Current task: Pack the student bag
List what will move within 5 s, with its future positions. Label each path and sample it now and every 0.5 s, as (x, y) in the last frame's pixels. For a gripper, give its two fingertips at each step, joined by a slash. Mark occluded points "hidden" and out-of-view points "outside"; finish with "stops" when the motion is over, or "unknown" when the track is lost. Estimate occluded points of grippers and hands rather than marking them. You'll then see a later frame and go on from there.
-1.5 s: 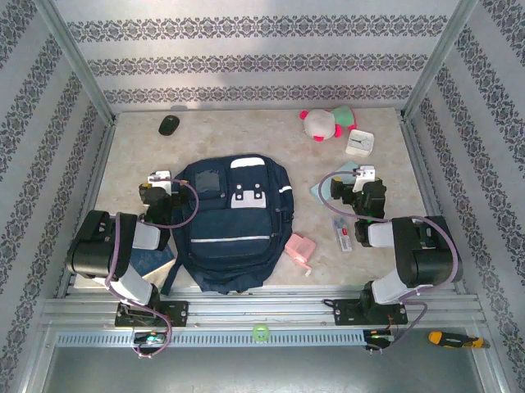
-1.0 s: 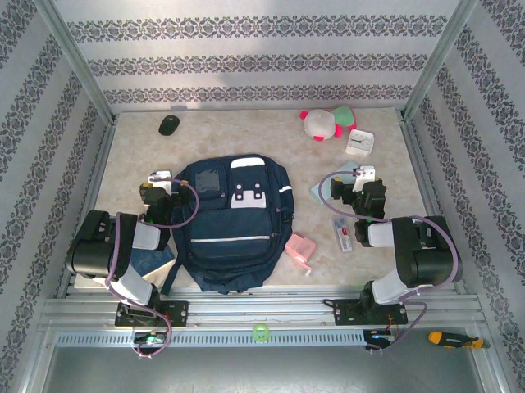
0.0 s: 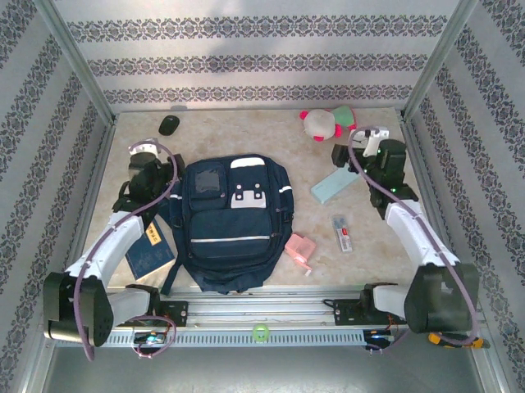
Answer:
navy blue backpack: (233, 221) (236, 214) (238, 207) (239, 201) (240, 196) (240, 192) (239, 188) (234, 188) (220, 192) (222, 196) (225, 198)
pink pencil sharpener: (300, 250) (302, 249) (305, 249) hidden hidden hidden (320, 230) stops
robot's left gripper: (157, 162)/(176, 157) (181, 232)/(189, 227) (191, 219)/(196, 216) (185, 194)/(199, 188) (208, 193)/(222, 201) (241, 209)/(249, 228) (249, 205)/(253, 217) (239, 186)/(239, 186) (212, 179)/(212, 180) stops
robot's right gripper: (338, 147)/(366, 149) (277, 220)/(292, 222) (269, 218)/(280, 220) (272, 188)/(284, 190) (272, 260)/(282, 259) (289, 263)/(301, 265) (311, 239)/(325, 244) (304, 219)/(319, 218) (297, 217)/(310, 206) (281, 209)/(290, 197) (279, 201)/(281, 197)

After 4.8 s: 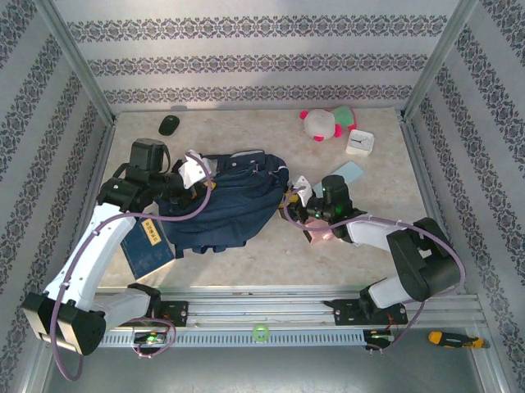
navy blue backpack: (223, 199) (228, 197) (232, 195) (237, 193) (243, 190) (238, 193) (237, 185) (238, 184) (241, 189) (246, 191) (250, 189)
robot's left gripper: (214, 183)/(214, 183) (211, 181)/(211, 181) (215, 177)/(215, 177) (235, 183)/(236, 183) (256, 187)/(256, 187) (251, 192)/(251, 192) (263, 176)/(263, 176) (257, 178)/(257, 178) (256, 185)/(256, 186) (245, 181)/(251, 187) (224, 203)/(237, 208)
robot's right gripper: (276, 206)/(282, 197) (281, 200)/(281, 200) (276, 213)/(276, 213) (277, 222)/(277, 222) (278, 227)/(278, 227) (287, 211)/(287, 211) (276, 220)/(276, 220) (279, 210)/(291, 209) (274, 197)/(285, 205) (267, 195)/(267, 195) (261, 182)/(262, 182)

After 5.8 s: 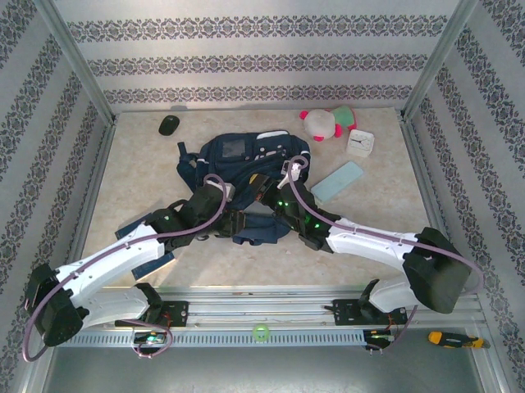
navy blue backpack: (249, 185) (248, 185) (247, 186) (247, 188) (247, 190) (248, 192) (249, 193) (251, 195) (254, 196) (264, 197) (263, 197)
robot's left gripper: (230, 218)/(242, 220) (234, 215)/(236, 216) (232, 218)/(232, 218) (226, 220)/(226, 220) (215, 218)/(215, 218) (224, 221)/(224, 221) (225, 228)/(225, 228) (221, 223)/(221, 223) (215, 222)/(216, 222) (221, 212)/(221, 212) (206, 213)/(220, 216)
robot's right gripper: (253, 177)/(254, 178) (251, 177)/(251, 177) (247, 181)/(248, 181) (245, 187)/(246, 187) (245, 190)/(245, 190) (247, 196)/(247, 196) (252, 199)/(252, 199) (260, 192)/(261, 192) (261, 188)/(262, 188) (270, 164)/(270, 164) (267, 155)/(267, 155)

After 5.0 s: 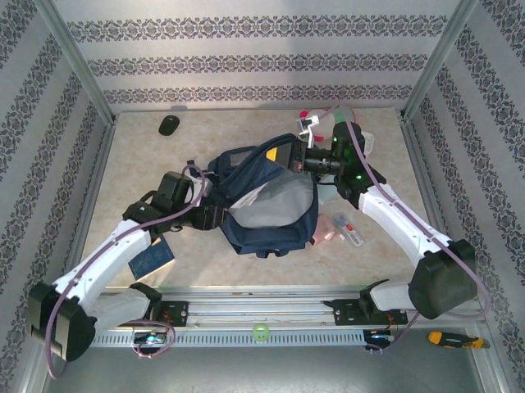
robot's left gripper: (206, 213)/(220, 216) (212, 214)/(223, 231) (225, 222)/(228, 234) (229, 222)/(231, 230) (222, 225)/(223, 225) (225, 221)/(231, 237) (231, 223)/(238, 240) (229, 228)/(237, 246) (236, 225)/(239, 231) (232, 226)/(233, 226) (214, 220)/(214, 220)
robot's right gripper: (267, 155)/(267, 155) (266, 166)/(267, 166) (267, 167)/(267, 167) (267, 167)/(267, 167) (268, 163)/(268, 163) stops

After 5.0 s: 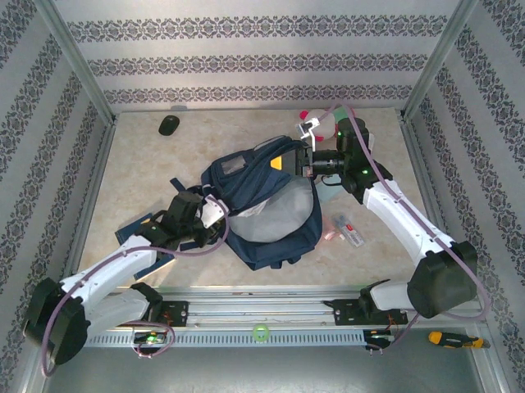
navy blue backpack: (262, 203) (263, 200) (258, 191) (242, 176) stops
blue book with yellow label: (147, 246) (147, 246) (147, 246) (147, 246) (147, 246) (147, 246) (147, 246) (147, 246) (149, 244) (154, 239) (160, 235)
robot's left gripper: (217, 222)/(217, 222) (201, 198)/(201, 198) (180, 176)/(196, 180) (155, 189)/(176, 186) (147, 208)/(166, 198) (135, 226)/(156, 208) (123, 242)/(142, 218) (118, 259)/(133, 232) (128, 254)/(142, 230) (142, 248)/(157, 226) (148, 251)/(158, 234)
robot's right gripper: (271, 164)/(271, 165) (272, 155)/(272, 155) (261, 137)/(261, 137) (248, 135)/(252, 136) (284, 198)/(297, 204) (260, 195)/(276, 196) (199, 214)/(213, 211) (185, 213)/(198, 212) (178, 213)/(191, 213) (180, 218)/(194, 215) (175, 223)/(188, 218)

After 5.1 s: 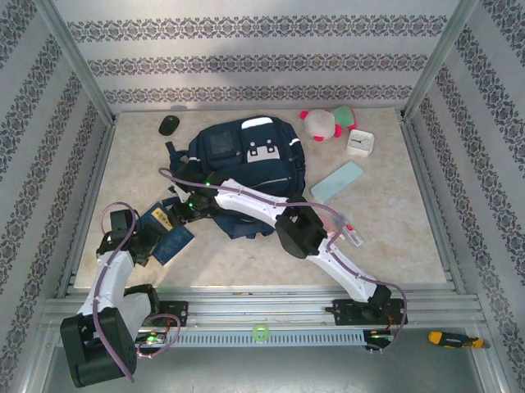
blue book with yellow label: (162, 234) (164, 231) (166, 227) (165, 222) (152, 199) (174, 178) (221, 168) (236, 167) (243, 188) (248, 217) (253, 219)
robot's left gripper: (148, 252)/(159, 235) (149, 252)/(159, 236) (154, 242)/(162, 228) (159, 233)/(161, 229) (140, 211)/(141, 210) (169, 175)/(170, 175) (210, 179)/(211, 179) (217, 177)/(217, 178) (205, 172)/(216, 189) (230, 204)/(236, 229) (237, 220)/(237, 222)
robot's right gripper: (176, 223)/(188, 218) (178, 225)/(188, 222) (185, 220)/(188, 219) (185, 220)/(188, 219) (189, 217)/(196, 215) (216, 186)/(229, 181) (248, 178)/(260, 171) (246, 182)/(248, 179) (270, 196)/(270, 196) (270, 224)/(270, 223) (278, 218)/(283, 202)

